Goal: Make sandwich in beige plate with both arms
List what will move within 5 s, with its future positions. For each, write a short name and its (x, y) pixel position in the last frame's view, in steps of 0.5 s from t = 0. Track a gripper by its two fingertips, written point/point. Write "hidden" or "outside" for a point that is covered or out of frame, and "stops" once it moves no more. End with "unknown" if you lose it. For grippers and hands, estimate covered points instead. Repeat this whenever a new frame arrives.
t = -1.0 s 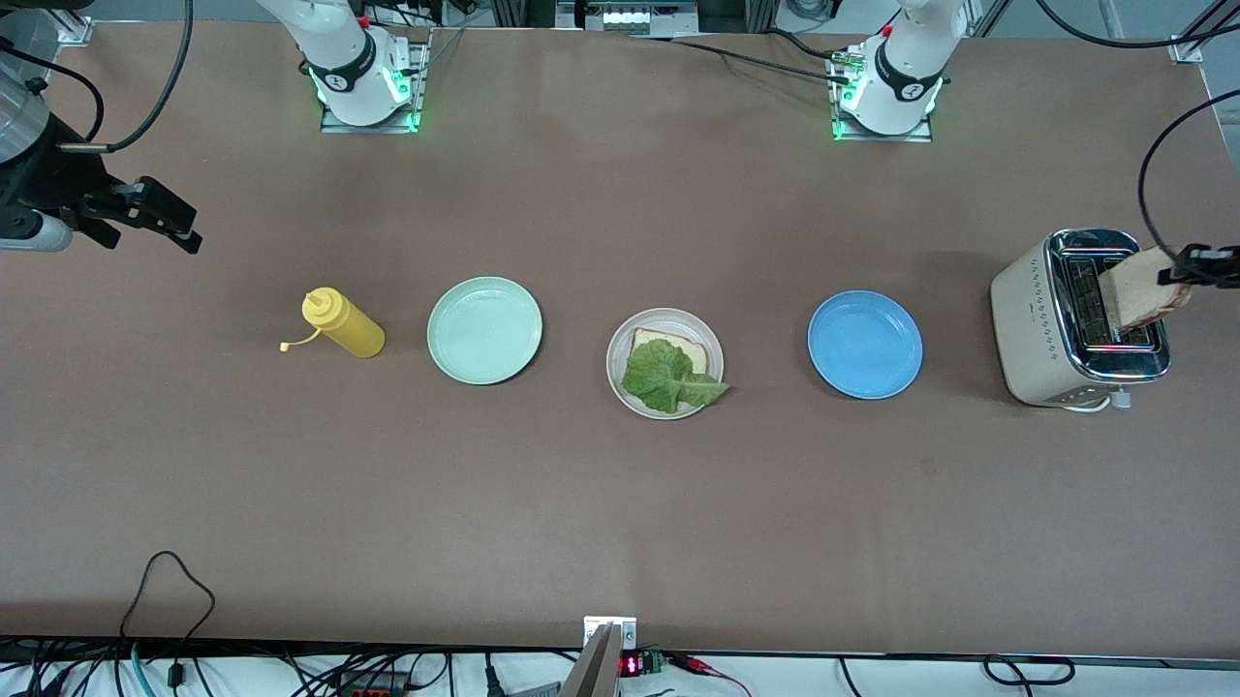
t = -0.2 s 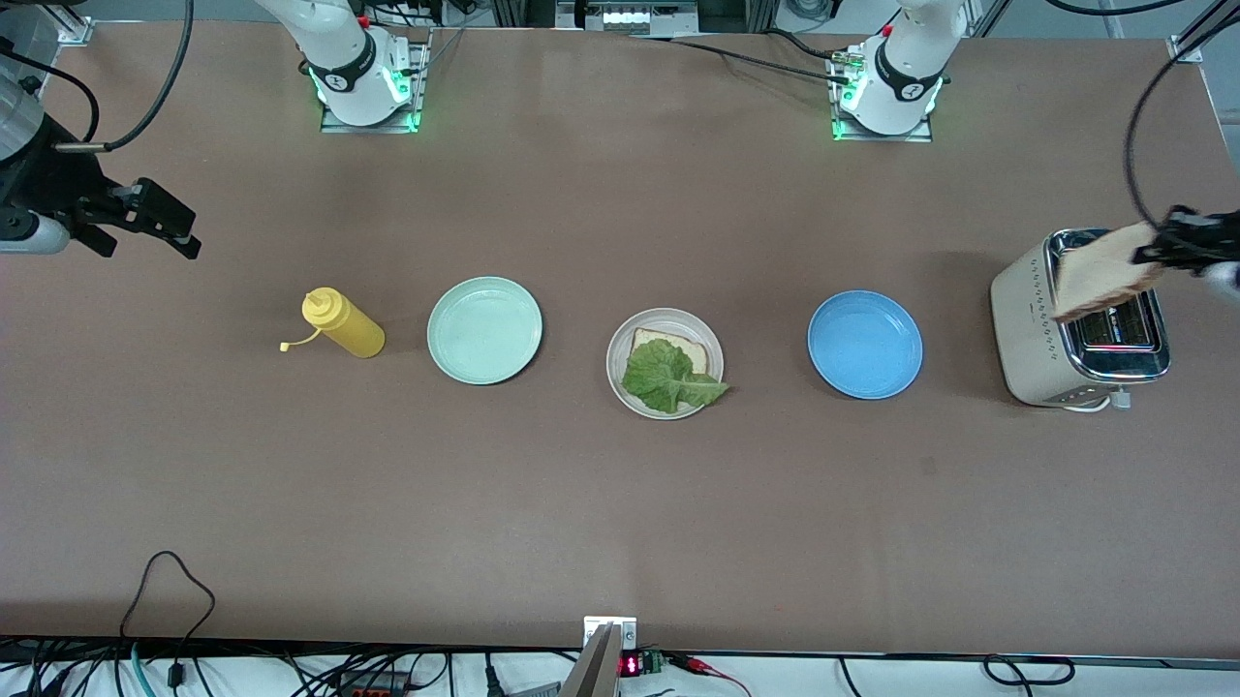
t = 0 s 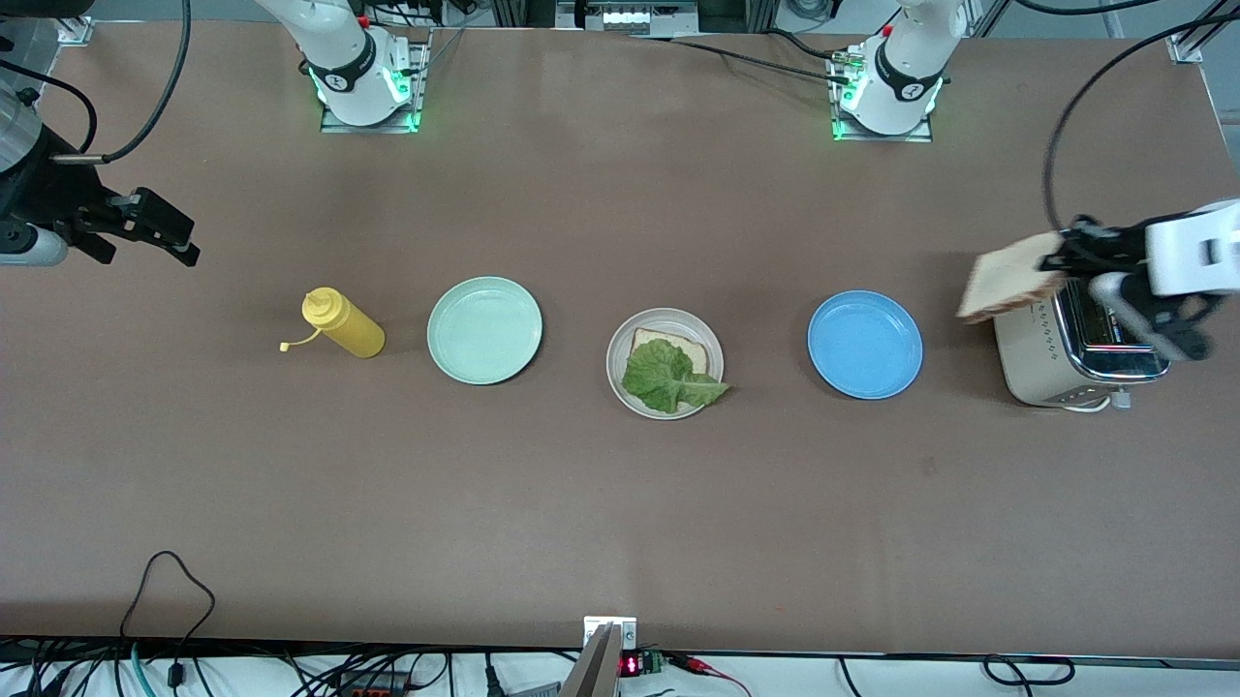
slice of toast bread: (1011, 279) (847, 319) (728, 368) (672, 373) (661, 367) stops
robot's left gripper: (1045, 265)/(1050, 269) (861, 305)/(864, 308) (747, 367)/(750, 368) (686, 365)/(689, 366) (682, 360)/(685, 360) (680, 353)/(694, 356) (689, 354)/(719, 363) (748, 337)/(784, 360) (842, 320)/(886, 353) (950, 280)/(1011, 312) (1012, 254)/(1085, 284)

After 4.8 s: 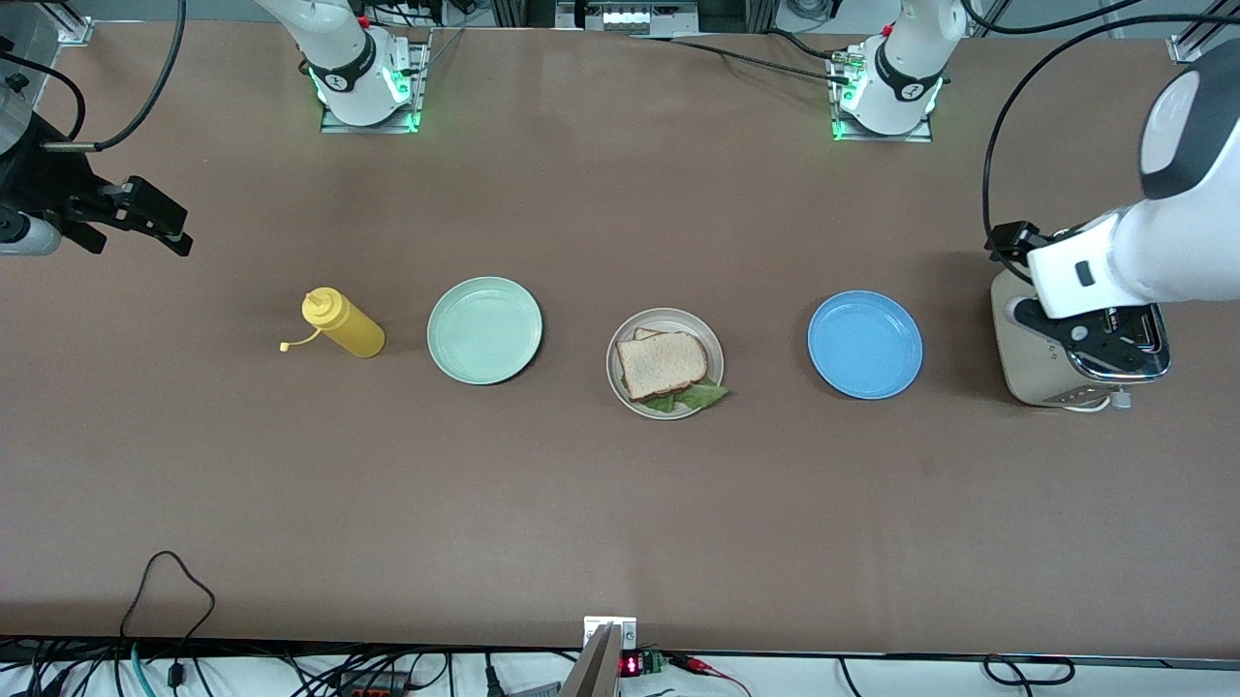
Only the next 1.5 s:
robot's left gripper: (998, 253)/(1068, 284) (1046, 264)/(1128, 283) (1043, 247)/(1124, 257) (1032, 245)/(1112, 256)

